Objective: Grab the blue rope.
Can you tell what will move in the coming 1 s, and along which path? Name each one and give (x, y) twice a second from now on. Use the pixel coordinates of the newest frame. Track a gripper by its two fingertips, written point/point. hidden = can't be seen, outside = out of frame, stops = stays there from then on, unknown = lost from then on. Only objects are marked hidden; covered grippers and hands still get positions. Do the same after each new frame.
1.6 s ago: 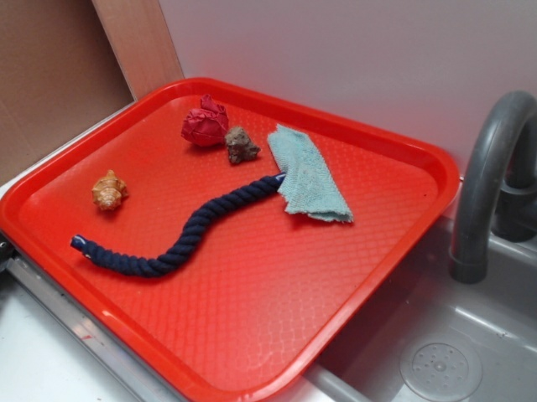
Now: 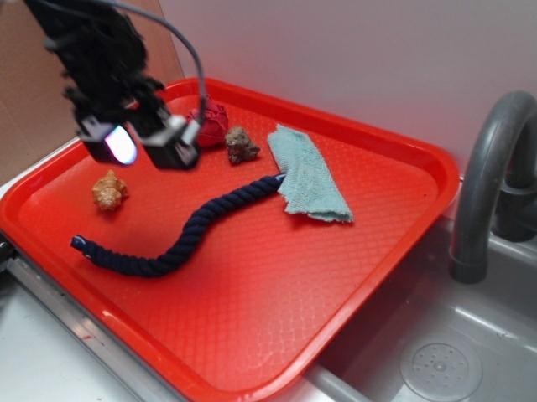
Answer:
robot's right gripper: (99, 115)/(149, 106) (167, 174)/(218, 170) (190, 194)/(228, 192)

